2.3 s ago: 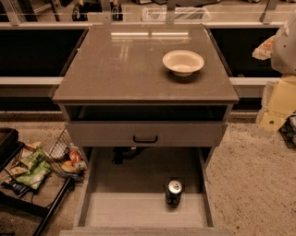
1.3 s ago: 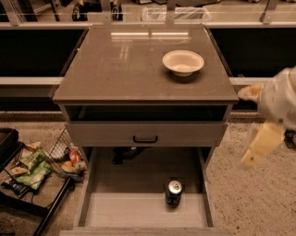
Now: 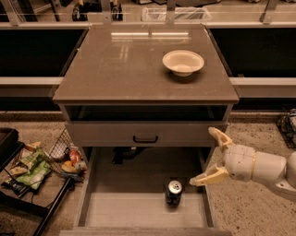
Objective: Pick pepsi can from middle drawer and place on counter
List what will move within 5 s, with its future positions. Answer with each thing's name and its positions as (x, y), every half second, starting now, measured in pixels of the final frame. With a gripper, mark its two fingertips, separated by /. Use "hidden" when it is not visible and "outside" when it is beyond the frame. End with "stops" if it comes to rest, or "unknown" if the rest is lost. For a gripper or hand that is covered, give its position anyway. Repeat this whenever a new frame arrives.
robot gripper: (190, 182)/(209, 129) (188, 184)/(204, 130) (185, 185)/(200, 133) (164, 197)/(177, 149) (149, 208)/(158, 162) (155, 202)/(160, 157) (161, 199)/(165, 154) (168, 198)/(169, 153) (173, 201)/(173, 155) (177, 205)/(174, 158) (175, 210)/(172, 163)

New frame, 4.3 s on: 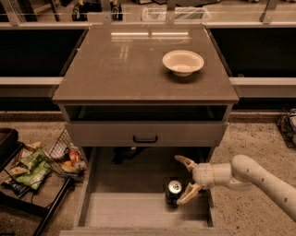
blue pepsi can: (174, 193) (174, 193) (174, 193) (173, 193) (172, 194) (180, 190) (189, 187) (206, 162) (210, 124) (194, 82) (160, 50)
robot gripper: (177, 203)/(175, 157) (176, 208)/(173, 162) (174, 213)/(170, 167) (170, 210)/(167, 176) (165, 206)/(163, 184) (173, 200)/(172, 180) (180, 194)/(181, 176) (194, 166)/(196, 149) (199, 126)/(199, 111) (182, 82)/(185, 66) (146, 48)/(153, 35)

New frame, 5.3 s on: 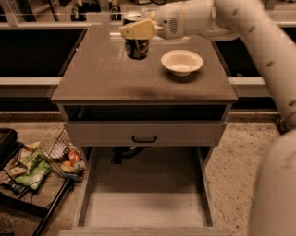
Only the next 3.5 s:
blue pepsi can: (136, 36) (115, 45) (104, 53) (99, 58) (99, 58) (97, 58) stops
robot gripper: (120, 31)/(129, 21) (100, 41)/(109, 30) (90, 50)/(99, 39) (86, 55)/(95, 44) (86, 55)/(95, 44) (84, 59)/(96, 44) (84, 62)/(99, 40) (98, 44)/(113, 27)

